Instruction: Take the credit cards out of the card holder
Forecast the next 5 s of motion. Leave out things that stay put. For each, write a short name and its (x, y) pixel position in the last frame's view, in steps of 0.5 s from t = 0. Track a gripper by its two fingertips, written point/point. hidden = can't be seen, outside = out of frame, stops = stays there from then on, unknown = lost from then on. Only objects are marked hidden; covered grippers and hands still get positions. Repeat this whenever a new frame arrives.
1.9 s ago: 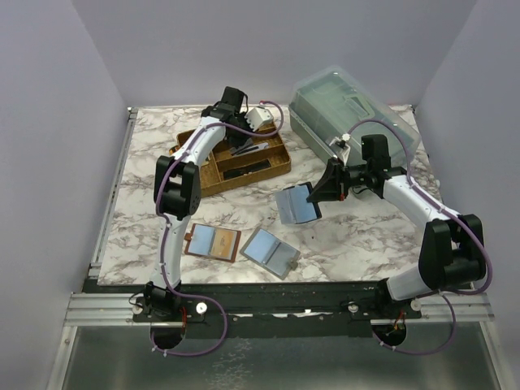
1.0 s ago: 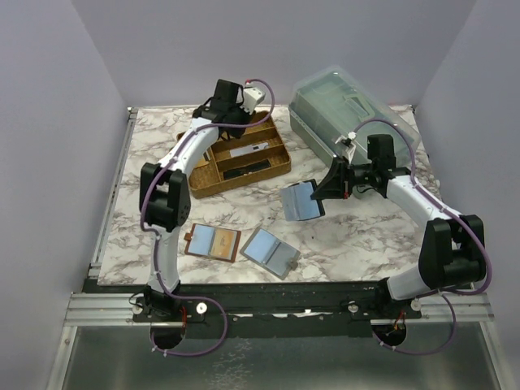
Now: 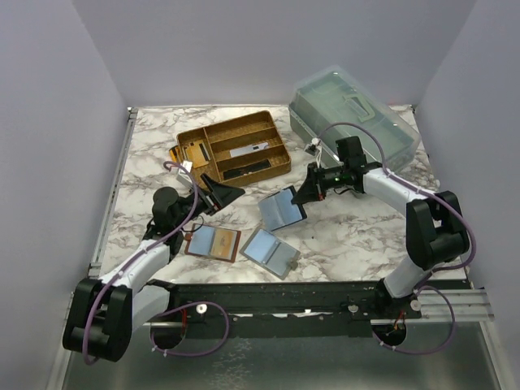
black card holder with blue sleeves: (282, 209) (291, 208) (294, 207) (294, 208) (294, 208) (297, 207) stops
robot's left gripper: (234, 196)/(243, 190) (236, 202)/(243, 194) (256, 208)/(271, 202) (245, 217)/(260, 211) (243, 220)/(258, 213) (258, 214)/(269, 208) (284, 200)/(290, 196) (299, 201)/(304, 198) (279, 204)/(287, 200) (263, 211)/(274, 205) (269, 213)/(278, 207)
robot's right gripper: (292, 200)/(292, 200) (309, 196)/(315, 192) (300, 198)/(307, 187) (280, 212)/(289, 200) (286, 204)/(288, 202) (298, 202)/(299, 201) (305, 200)/(307, 198) (313, 186)/(320, 180) (304, 198)/(309, 194) (298, 206)/(304, 203) (296, 206)/(302, 205)

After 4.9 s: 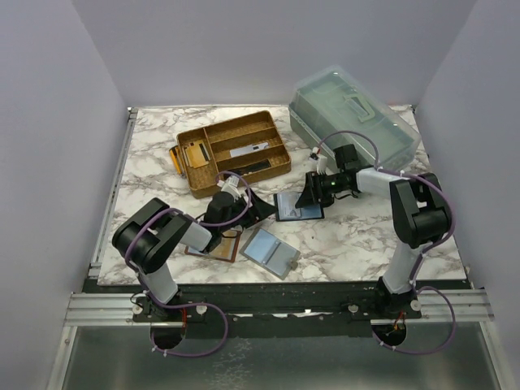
robot's left gripper: (267, 214)/(277, 208) (272, 208)/(280, 203) (279, 203)/(285, 199) (281, 202)/(286, 198) (281, 202)/(287, 198) (279, 201)/(286, 196) (278, 199)/(287, 195) (278, 199)/(287, 194) (276, 199)/(286, 194) (274, 198)/(284, 194) (273, 193)/(285, 189)

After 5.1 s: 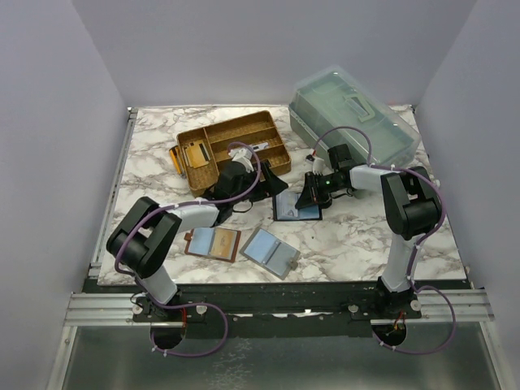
robot's left gripper: (270, 189)/(286, 184) (273, 192)/(287, 186) (282, 190)/(296, 186) (278, 192)/(293, 189) (279, 192)/(294, 189) (283, 192)/(297, 190) (289, 199)/(301, 197) (289, 203)/(291, 203) (282, 207)/(282, 207) (284, 201)/(284, 201) (287, 198)/(287, 198)
robot's right gripper: (297, 206)/(299, 206) (297, 206)/(299, 206) (297, 206)/(299, 206) (297, 206)/(299, 206) (297, 206)/(299, 206) (297, 206)/(299, 206) (296, 206)/(299, 206) (297, 205)/(300, 205) (304, 194)/(307, 193) (301, 199)/(303, 197) (298, 198)/(301, 196)

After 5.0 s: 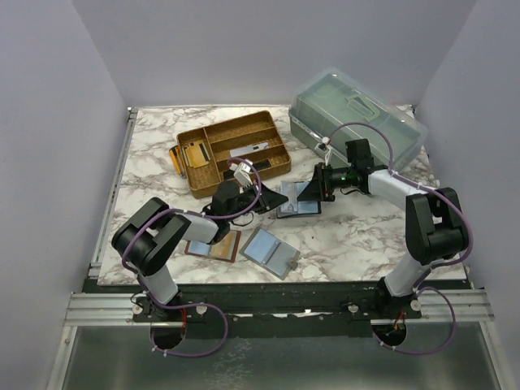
black card holder with blue sleeves: (298, 200) (300, 194) (304, 190) (308, 187) (311, 184) (311, 186) (311, 188) (312, 188) (311, 188) (303, 188) (280, 183)
silver printed credit card: (289, 197) (291, 192) (295, 189) (298, 186) (301, 184) (302, 187) (303, 188) (304, 189) (305, 189) (304, 189) (308, 187)
robot's left gripper: (287, 198)/(287, 198) (289, 194)/(289, 194) (292, 191)/(292, 191) (301, 185)/(301, 185) (301, 186)/(304, 186) (270, 187)/(278, 185) (277, 192)/(284, 193) (287, 195)/(289, 194) (297, 192)/(298, 191) (291, 194)/(291, 194) (272, 192)/(272, 192)
robot's right gripper: (298, 198)/(301, 196) (297, 197)/(298, 196) (299, 192)/(299, 192) (309, 185)/(309, 185) (310, 187)/(310, 187) (311, 190)/(311, 190) (313, 190)/(313, 190) stops

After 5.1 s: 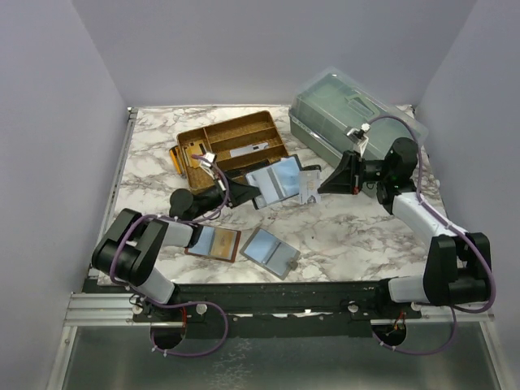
black card holder with blue sleeves: (275, 181) (217, 138) (189, 133) (183, 124) (182, 119) (185, 121) (192, 126) (215, 142) (247, 168) (259, 194) (280, 211)
silver printed credit card: (310, 186) (310, 154) (275, 132) (264, 123) (260, 127) (262, 142) (264, 147) stops
robot's left gripper: (262, 189)/(262, 189) (204, 152)/(205, 152) (183, 147)/(184, 146) (177, 138)/(179, 137) (176, 131)/(178, 130) (179, 132)/(180, 131) (186, 136)/(187, 135) (205, 151)/(206, 150) (233, 176)/(234, 176) (247, 203)/(248, 202) (268, 218)/(270, 218)
robot's right gripper: (319, 189)/(319, 189) (317, 157)/(317, 157) (284, 134)/(284, 134) (271, 125)/(271, 125) (262, 132)/(262, 132) (261, 139)/(261, 137) (263, 138)/(266, 131) (277, 150)/(279, 140) (301, 171)/(302, 160) (317, 201)/(318, 188) (317, 209)/(318, 196)

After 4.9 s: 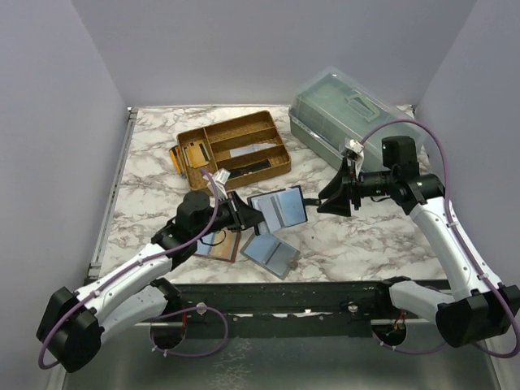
black card holder with blue sleeves: (278, 210) (288, 212) (299, 210) (303, 207) (303, 206) (302, 206) (301, 206) (301, 206) (294, 208) (297, 211) (301, 214)
robot's left gripper: (265, 216)/(267, 216) (279, 219)/(280, 219) (291, 213)/(293, 213) (296, 210)/(298, 209) (295, 209)/(297, 208) (294, 210)/(296, 209) (294, 211)/(296, 210) (294, 211)/(296, 210) (283, 219)/(284, 218) (288, 214)/(290, 214) (291, 218)/(293, 217)
robot's right gripper: (318, 208)/(319, 195) (315, 212)/(316, 198) (299, 214)/(304, 200) (298, 213)/(307, 198) (298, 215)/(307, 199) (299, 216)/(308, 200) (299, 217)/(308, 201) (299, 217)/(308, 202) (306, 210)/(313, 196) (317, 211)/(323, 196) (319, 211)/(325, 195)

